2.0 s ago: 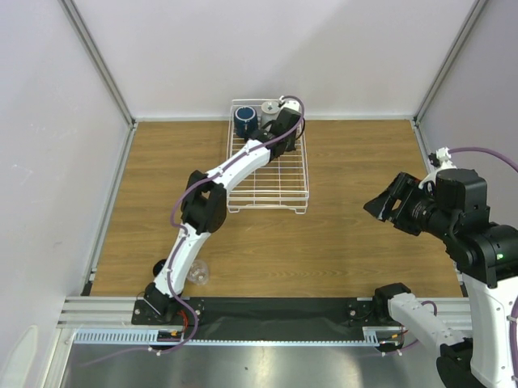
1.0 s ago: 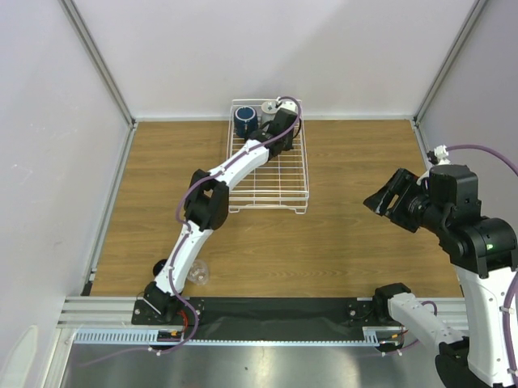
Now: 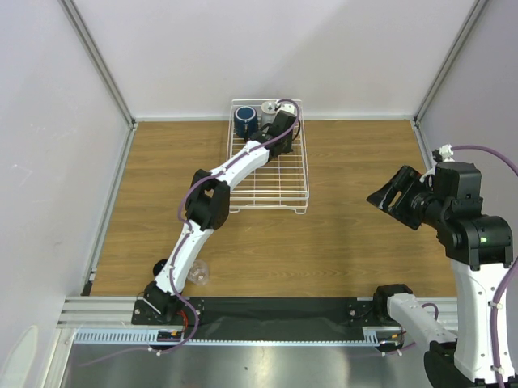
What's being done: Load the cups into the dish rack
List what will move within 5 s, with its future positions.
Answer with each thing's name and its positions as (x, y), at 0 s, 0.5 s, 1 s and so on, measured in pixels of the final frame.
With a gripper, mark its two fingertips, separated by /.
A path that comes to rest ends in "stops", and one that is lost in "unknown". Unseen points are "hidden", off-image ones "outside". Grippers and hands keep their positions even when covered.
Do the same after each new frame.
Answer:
clear glass: (197, 272) (197, 272) (197, 272) (197, 272) (197, 272) (197, 272) (197, 272) (197, 272) (197, 272) (200, 270) (216, 258)
robot's left gripper: (282, 145)/(285, 145) (280, 143)/(287, 143) (276, 146)/(291, 147) (266, 122)/(284, 122) (223, 152)/(242, 152) (193, 237)/(214, 234) (197, 262)/(217, 256) (198, 268)/(216, 261) (200, 269)/(215, 263) (207, 266)/(212, 264) (222, 256)/(222, 256)
robot's right gripper: (370, 197)/(387, 208) (371, 196)/(389, 207) (372, 195)/(390, 205) (365, 198)/(382, 208) (352, 206)/(368, 217) (330, 213)/(347, 222) (320, 216)/(338, 225) (321, 220)/(338, 230) (321, 221)/(338, 231) (319, 221)/(336, 231) (317, 220)/(334, 230)

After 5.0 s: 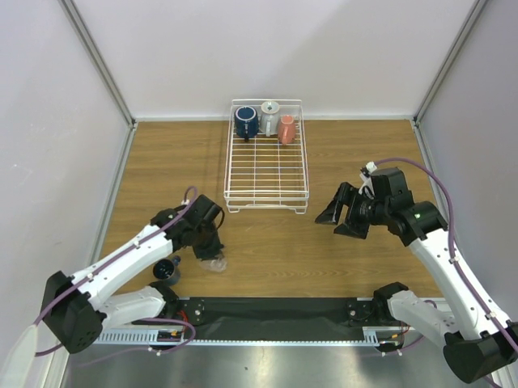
clear glass: (213, 260) (266, 225) (285, 189) (277, 170) (277, 169) (277, 171) (275, 172) (286, 160) (298, 154) hidden hidden
robot's left gripper: (222, 256)/(222, 256) (267, 221)/(267, 221) (277, 185)/(277, 185) (268, 167)/(268, 167) (268, 166)/(268, 166) (267, 165)/(267, 165) (267, 192)/(253, 179) (234, 180)/(238, 171) (213, 179)/(234, 180) (190, 176)/(218, 186) (182, 170)/(211, 182)
robot's right gripper: (317, 220)/(334, 230) (309, 202)/(325, 211) (295, 174)/(305, 184) (286, 162)/(294, 172) (277, 159)/(284, 167) (275, 157)/(281, 163) (273, 160)/(282, 167) (280, 146)/(294, 151) (289, 151)/(305, 150) (276, 148)/(291, 146) (282, 141)/(297, 140)

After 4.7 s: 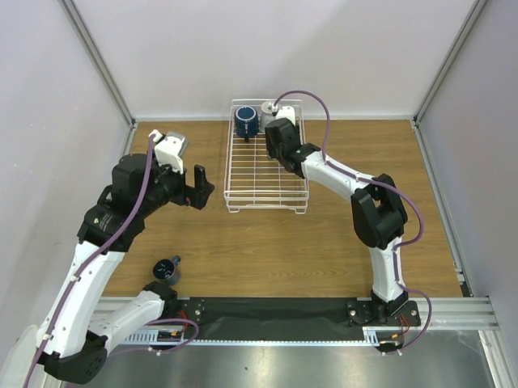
robot's left gripper: (184, 175)/(213, 185) (183, 170)/(213, 183) (184, 170)/(214, 183) (184, 170)/(214, 183) (185, 171)/(215, 184) (186, 171)/(216, 185) (191, 173)/(220, 188) (194, 176)/(224, 181) (187, 208)/(215, 191) (152, 230)/(167, 202) (153, 262)/(166, 234)
robot's right gripper: (276, 147)/(291, 145) (283, 145)/(298, 144) (282, 146)/(296, 146) (283, 144)/(297, 145) (283, 145)/(297, 145) (275, 145)/(300, 145) (270, 142)/(295, 140) (277, 145)/(306, 142) (303, 196)/(330, 194) (312, 209)/(339, 208) (316, 208)/(344, 206)

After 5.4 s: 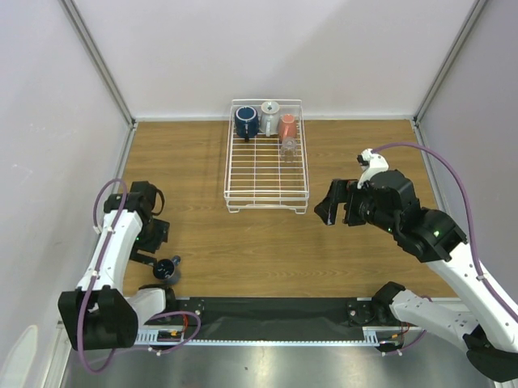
small blue mug with white lettering: (167, 271) (167, 271) (164, 280) (175, 221) (201, 179) (227, 154) (231, 138) (235, 126) (234, 119) (234, 113) (229, 103)
robot's left gripper: (155, 266)/(163, 243) (158, 275)/(164, 258) (166, 274)/(166, 274) (170, 226)/(170, 226) (196, 156)/(196, 156) (228, 162)/(228, 162) (231, 141)/(231, 141) (237, 135)/(237, 135) (236, 129)/(236, 129) (237, 125)/(237, 125) (234, 118)/(234, 118)
robot's right gripper: (316, 208)/(344, 206) (315, 208)/(343, 206) (313, 208)/(341, 206) (306, 204)/(333, 203) (279, 175)/(300, 179) (253, 155)/(267, 151) (246, 143)/(258, 135) (244, 160)/(250, 146) (241, 146)/(243, 134) (233, 135)/(233, 131) (229, 127)/(227, 124)

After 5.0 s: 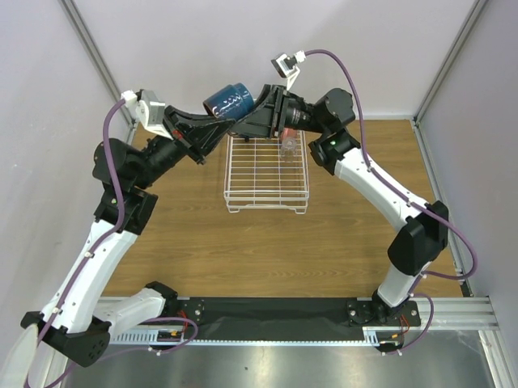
small blue mug with white lettering: (229, 103) (224, 96) (226, 95) (227, 96) (234, 98) (241, 100) (254, 111) (255, 122) (260, 130) (263, 133) (265, 134)
robot's left gripper: (234, 118)/(234, 118) (231, 112)/(231, 112) (232, 110)/(232, 110) (234, 111)/(234, 111) (232, 115)/(246, 129) (201, 122)/(224, 136) (187, 142)/(215, 152) (177, 151)/(207, 164) (175, 158)/(206, 172) stops
robot's right gripper: (229, 127)/(227, 125) (226, 121)/(224, 119) (225, 121)/(222, 119) (226, 121)/(226, 121) (230, 124)/(229, 124) (238, 120)/(239, 119) (257, 126)/(260, 126) (253, 135)/(255, 134) (260, 142)/(263, 141) (263, 145)/(266, 145) (266, 147)/(268, 146)

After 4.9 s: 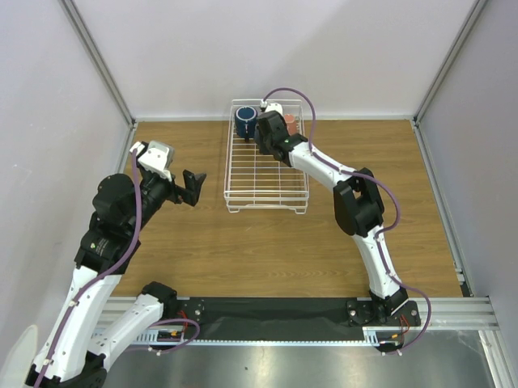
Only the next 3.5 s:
robot's left gripper: (174, 158)/(205, 172) (173, 159)/(205, 173) (173, 159)/(204, 173) (172, 158)/(204, 172) (172, 159)/(203, 173) (172, 160)/(204, 174) (188, 165)/(216, 177) (220, 181)/(236, 183)
robot's right gripper: (265, 146)/(268, 145) (268, 154)/(271, 154) (270, 155)/(273, 154) (267, 155)/(275, 154) (261, 157)/(275, 155) (254, 150)/(273, 148) (264, 158)/(290, 153) (319, 196)/(345, 200)

